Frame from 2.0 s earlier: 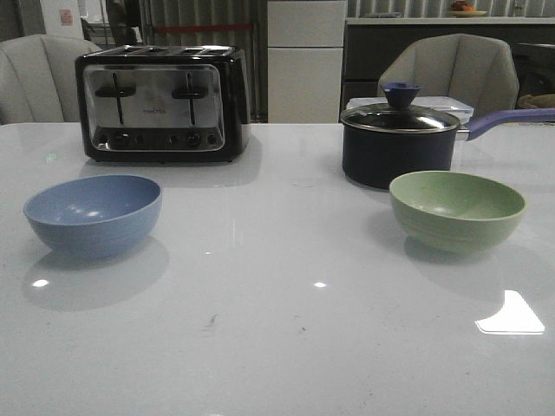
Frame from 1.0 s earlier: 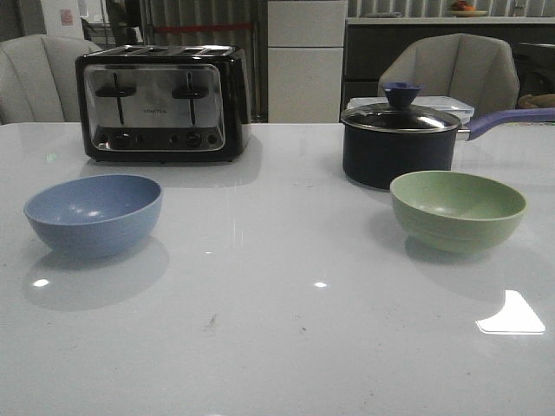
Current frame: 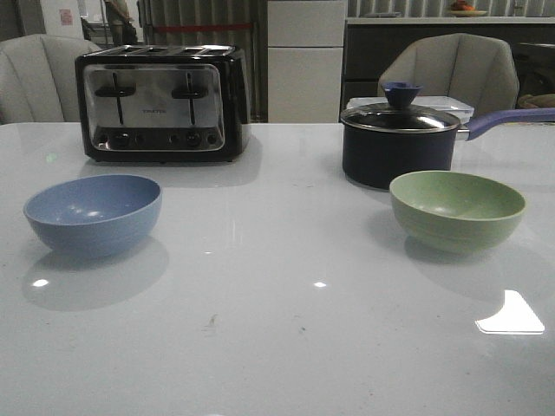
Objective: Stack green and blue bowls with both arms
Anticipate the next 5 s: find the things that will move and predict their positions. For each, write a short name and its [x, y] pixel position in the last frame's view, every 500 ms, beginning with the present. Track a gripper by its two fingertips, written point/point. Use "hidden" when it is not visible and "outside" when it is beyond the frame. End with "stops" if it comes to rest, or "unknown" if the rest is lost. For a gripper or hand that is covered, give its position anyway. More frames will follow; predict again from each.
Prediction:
green bowl: [458, 211] [458, 211] [458, 211] [458, 211] [455, 210] [417, 224] [311, 257] [274, 281] [271, 284] stops
robot's right gripper: outside outside outside [521, 182]/outside [494, 219]/[526, 224] [494, 187]/[512, 189] [356, 223]/[373, 221] [319, 275]/[336, 271] [314, 184]/[345, 180] [465, 125]/[500, 119] outside

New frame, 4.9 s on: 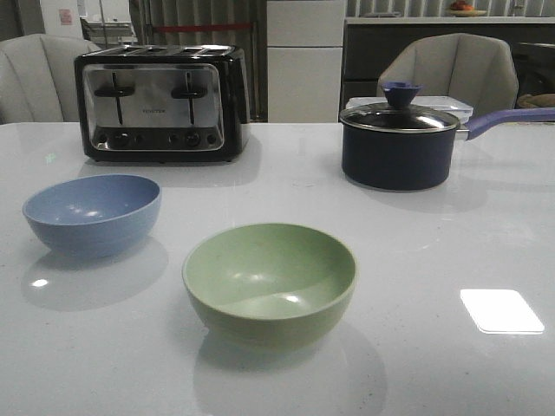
blue bowl: [94, 216] [94, 216] [94, 216] [92, 216] [92, 196] [149, 113] [276, 200] [265, 249] [267, 258] stops
robot's left gripper: outside outside outside/[47, 185] [33, 217]/[59, 218] [29, 204]/[40, 204] [100, 94]/[110, 93] [220, 174]/[230, 177] [216, 223]/[225, 227] [211, 227]/[238, 238] [164, 61]/[206, 67] outside

